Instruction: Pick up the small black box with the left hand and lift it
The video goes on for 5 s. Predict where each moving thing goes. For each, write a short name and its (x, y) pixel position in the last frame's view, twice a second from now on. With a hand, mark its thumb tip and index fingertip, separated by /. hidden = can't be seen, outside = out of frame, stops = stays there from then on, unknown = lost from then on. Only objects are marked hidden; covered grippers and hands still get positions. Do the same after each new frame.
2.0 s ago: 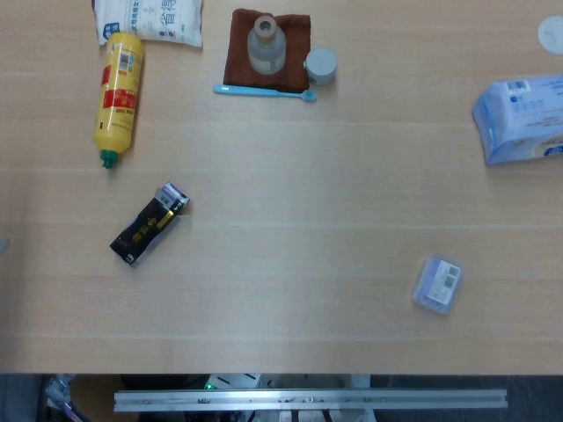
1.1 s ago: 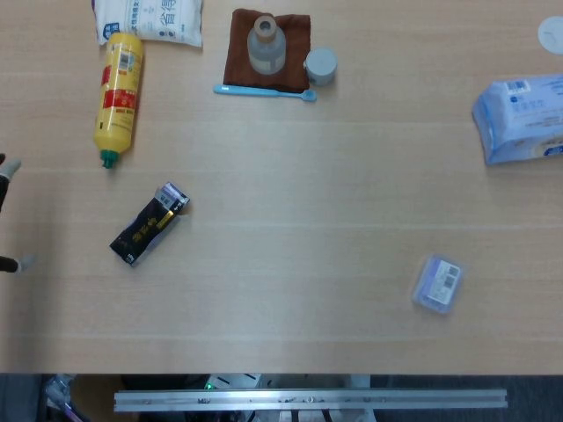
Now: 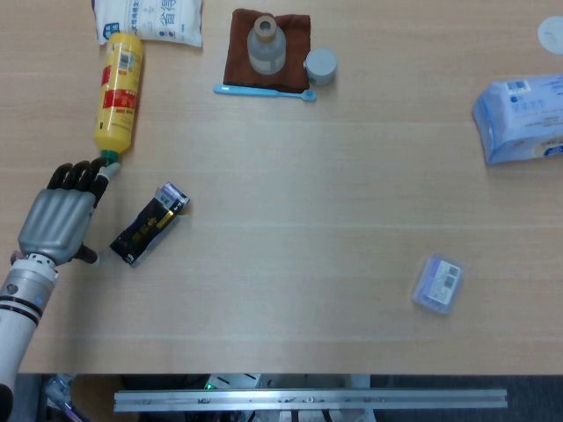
five-fingered robot hand: (104, 259)/(119, 165) (126, 258)/(140, 172) (136, 263)/(152, 179) (134, 259)/(149, 176) (125, 246)/(136, 162) (117, 235)/(128, 151) (119, 239)/(135, 157) (113, 243)/(127, 179) (107, 241)/(118, 190) (110, 240)/(120, 195) (113, 236)/(122, 196)

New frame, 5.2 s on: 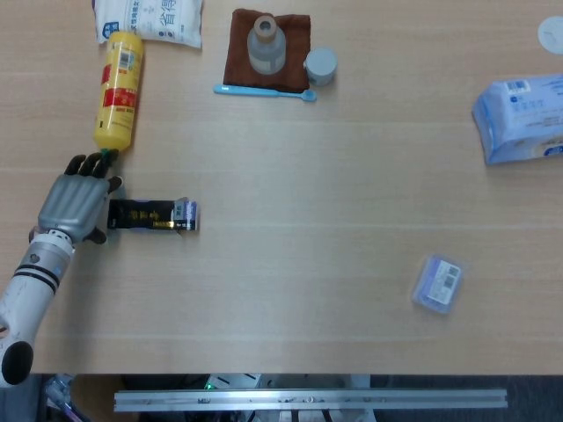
small black box: (153, 215) (155, 215) (130, 210) (92, 193) (59, 171) (42, 153) (36, 148) (33, 147) (32, 152) (45, 173) (65, 214)
five-fingered robot hand: (114, 234)/(122, 197) (114, 233)/(122, 197) (93, 225)/(104, 190) (64, 201)/(77, 169) (35, 177)/(50, 145) (14, 163)/(29, 130) (6, 160)/(18, 126) (2, 159)/(13, 126) (2, 166)/(13, 132) (11, 190)/(25, 154) (19, 234)/(26, 196)

